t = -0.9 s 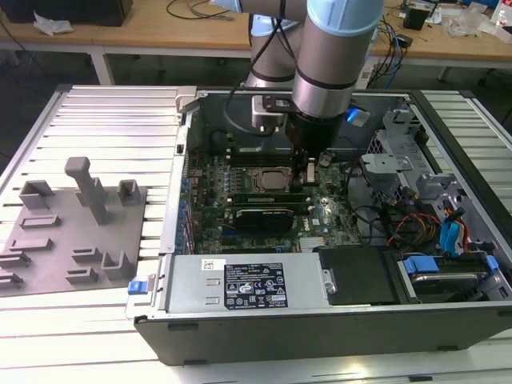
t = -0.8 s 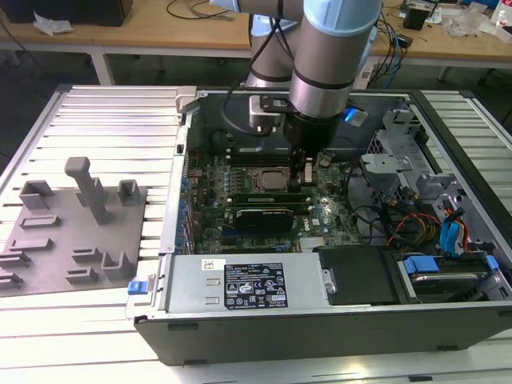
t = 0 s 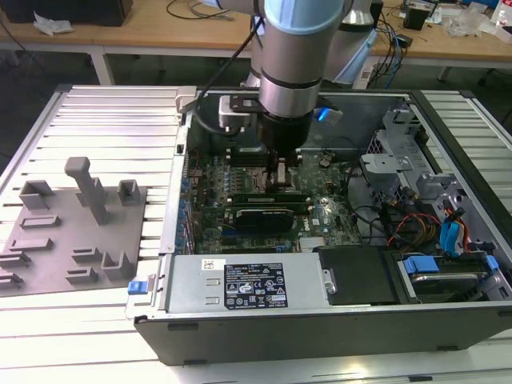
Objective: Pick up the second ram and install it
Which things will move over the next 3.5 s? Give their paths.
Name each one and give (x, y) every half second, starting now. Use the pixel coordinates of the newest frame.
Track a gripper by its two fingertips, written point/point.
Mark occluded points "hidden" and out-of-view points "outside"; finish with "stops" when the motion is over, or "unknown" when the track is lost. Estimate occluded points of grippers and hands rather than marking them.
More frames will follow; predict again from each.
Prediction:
black robot gripper: (272, 192)/(272, 189) (255, 193)/(255, 189) (245, 194)/(245, 191) (244, 197)/(244, 193) (247, 195)/(247, 192) (262, 195)/(262, 191) (270, 187)/(270, 184) (274, 176)/(274, 173)

